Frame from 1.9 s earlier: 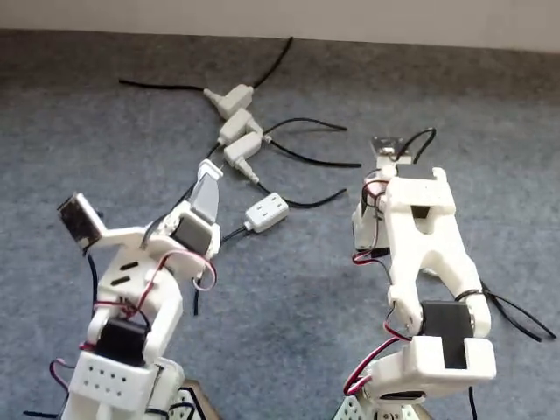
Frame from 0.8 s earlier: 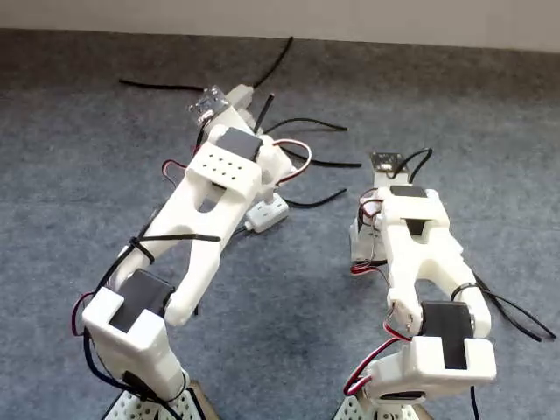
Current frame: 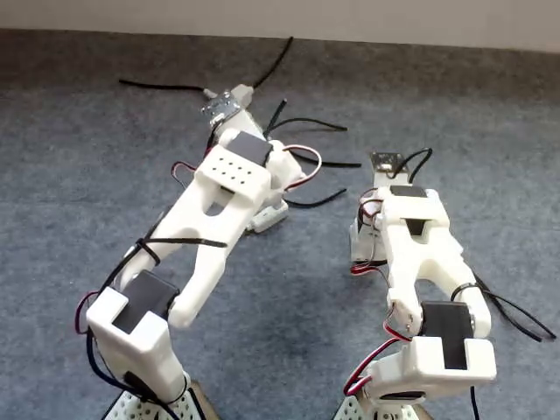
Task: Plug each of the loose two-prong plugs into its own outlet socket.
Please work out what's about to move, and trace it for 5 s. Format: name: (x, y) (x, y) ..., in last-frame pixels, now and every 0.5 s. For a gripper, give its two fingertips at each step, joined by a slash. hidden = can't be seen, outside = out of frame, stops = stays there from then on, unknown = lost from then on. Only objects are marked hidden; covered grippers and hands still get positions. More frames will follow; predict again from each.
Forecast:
white outlet socket with black cord: (266, 213) (266, 215) (266, 214) (265, 215) (264, 215) (264, 215) (262, 206) (209, 150) (174, 126) (173, 131) hidden
white socket with inserted plug: (232, 100) (232, 100) (232, 100) (232, 100) (232, 100) (232, 100) (232, 99) (219, 93) (211, 89) stops
white socket with inserted plug: hidden hidden hidden hidden (240, 127) (240, 127) (239, 124) (236, 109) (235, 100) stops
left gripper: (253, 183)/(265, 184) (258, 192)/(270, 193) (264, 197)/(277, 199) (261, 199)/(291, 206) (256, 200)/(301, 219) (249, 197)/(278, 241) (249, 192)/(266, 227) (197, 148)/(219, 160) (161, 130)/(187, 133) (150, 121)/(209, 117) (159, 147)/(236, 152)
right gripper: (376, 254)/(388, 254) (376, 254)/(388, 254) (376, 254)/(388, 254) (376, 254)/(388, 254) (376, 254)/(388, 254) (376, 254)/(388, 254) (376, 254)/(388, 254) (376, 254)/(388, 254) (376, 254)/(388, 254) (376, 254)/(388, 254) (398, 226)/(414, 226)

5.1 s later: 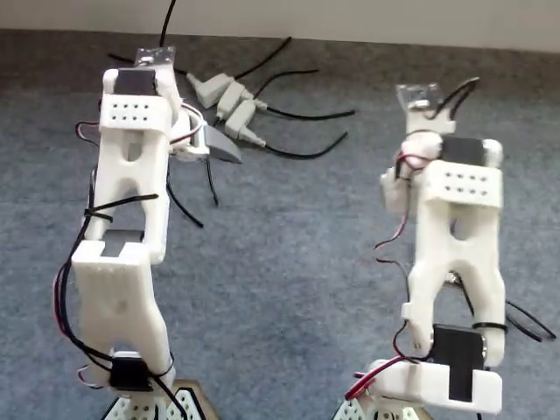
white outlet socket with black cord: hidden (439, 247) (442, 238) (440, 238) hidden hidden hidden hidden (304, 234) stops
white two-prong plug with black cord: (436, 269) (436, 269) (436, 269) (436, 269) hidden hidden hidden hidden (425, 290) (425, 290) hidden
left gripper: (163, 155)/(242, 162) (192, 182)/(270, 186) (193, 178)/(272, 179) (193, 178)/(272, 179) (193, 178)/(272, 179) (193, 178)/(272, 179) (193, 178)/(272, 179) (186, 178)/(262, 172) (174, 178)/(246, 158) (170, 178)/(240, 153) (170, 178)/(240, 153)
right gripper: (403, 219)/(420, 219) (442, 245)/(472, 228) (437, 249)/(468, 230) (435, 250)/(458, 233) (422, 248)/(445, 234) (422, 238)/(446, 225) (406, 201)/(432, 193) (363, 191)/(390, 183) (301, 198)/(329, 188) (275, 186)/(303, 176) (311, 222)/(356, 209)

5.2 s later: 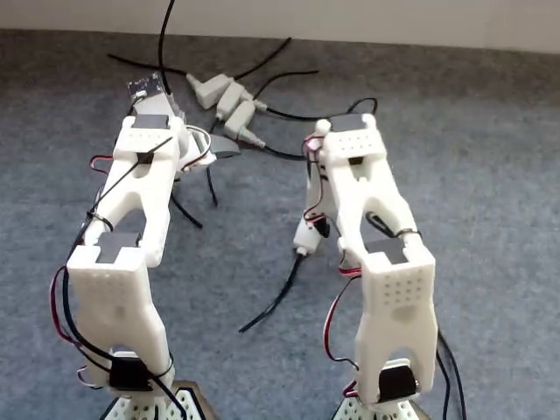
white outlet socket with black cord: (309, 234) (271, 237) (261, 237) (262, 236) (258, 236) (257, 236) (255, 237) (252, 237) (252, 240) (249, 246) (246, 251)
left gripper: (170, 178)/(240, 153) (170, 178)/(239, 153) (168, 178)/(237, 151) (165, 178)/(234, 148) (165, 178)/(234, 148) (165, 178)/(234, 148) (165, 178)/(234, 148) (165, 178)/(234, 148) (162, 178)/(229, 146) (156, 178)/(217, 141) (149, 178)/(205, 136)
right gripper: (326, 236)/(378, 222) (269, 234)/(316, 217) (264, 240)/(310, 221) (291, 252)/(341, 231) (272, 238)/(320, 219) (279, 240)/(328, 220) (282, 234)/(330, 214) (266, 223)/(312, 206) (256, 236)/(298, 217) (249, 247)/(283, 228) (243, 259)/(268, 239)

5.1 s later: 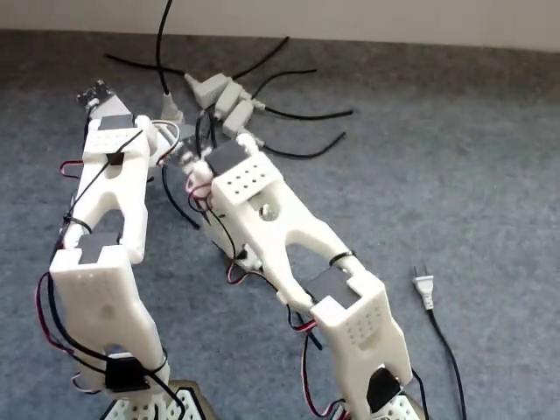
white outlet socket with black cord: (245, 252) (261, 228) (270, 220) hidden hidden hidden hidden hidden hidden (277, 205) (277, 206)
right gripper: (242, 262)/(265, 241) (263, 247)/(283, 225) (281, 243)/(297, 221) (261, 261)/(280, 240) (251, 266)/(273, 246) (261, 258)/(283, 239) (269, 262)/(291, 244) (278, 256)/(299, 239) (282, 230)/(304, 214) (287, 202)/(309, 187) (282, 202)/(305, 187)

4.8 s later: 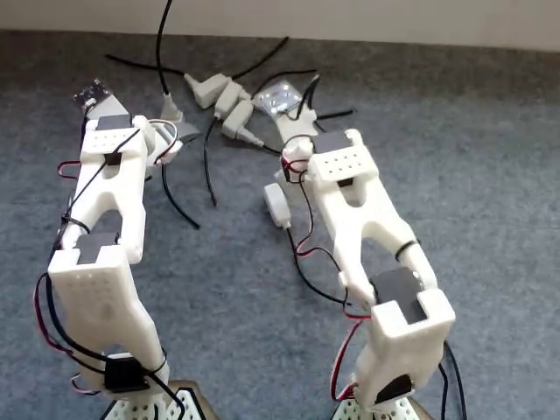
white outlet socket with black cord: (277, 206) (277, 206) (297, 201) stops
right gripper: (292, 189)/(314, 176) (266, 220)/(291, 204) (306, 212)/(331, 199) (364, 211)/(388, 203) (423, 248)/(447, 238) (404, 304)/(433, 291) (415, 316)/(442, 303) (412, 285)/(440, 270) (406, 266)/(437, 250) (407, 298)/(437, 280) (400, 313)/(431, 291)

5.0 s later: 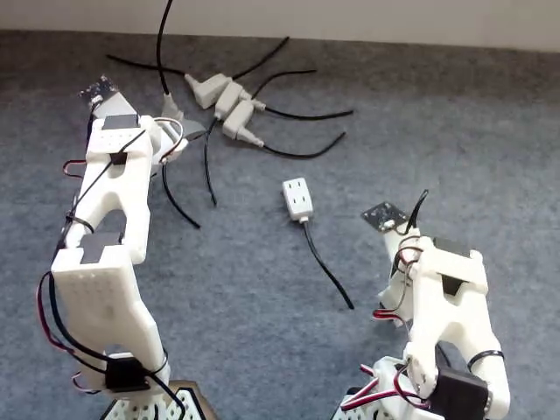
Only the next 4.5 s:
right gripper: (400, 313)/(431, 291) (401, 310)/(432, 292) (403, 307)/(432, 293) (405, 303)/(432, 294) (405, 297)/(429, 294) (404, 303)/(425, 296) (409, 305)/(422, 299) (410, 295)/(422, 290) (401, 240)/(413, 235) (346, 174)/(355, 165)

